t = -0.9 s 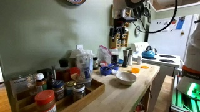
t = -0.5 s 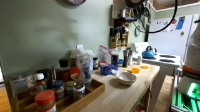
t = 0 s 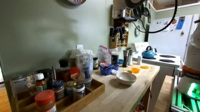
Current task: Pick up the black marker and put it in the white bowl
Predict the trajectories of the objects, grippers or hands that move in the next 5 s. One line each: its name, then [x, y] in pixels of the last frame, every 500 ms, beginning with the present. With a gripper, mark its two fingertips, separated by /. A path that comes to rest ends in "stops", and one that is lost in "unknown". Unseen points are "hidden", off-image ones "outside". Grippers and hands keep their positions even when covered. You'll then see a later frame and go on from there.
black marker: [110, 68] [110, 68] [110, 68] [110, 68] [110, 68] [110, 68] [110, 68] [110, 68] [110, 67] [110, 64] [110, 61]
gripper: [120, 39]/[114, 42] [120, 39]/[114, 41] [126, 44]/[119, 47] [130, 50]/[123, 53] [123, 53]/[118, 56] [121, 58]/[117, 61] [116, 61]/[113, 64] [113, 63]/[111, 65] [113, 65]/[111, 67] [112, 66]/[112, 66] [112, 61]/[112, 61]

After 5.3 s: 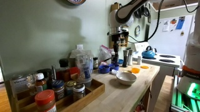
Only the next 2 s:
black marker: [110, 58] [123, 63] [128, 66] [127, 70] [126, 73]
gripper: [116, 57]/[116, 57] [130, 60]/[131, 60] [135, 62]/[136, 62] [137, 66]/[138, 66] [132, 69]/[132, 69]

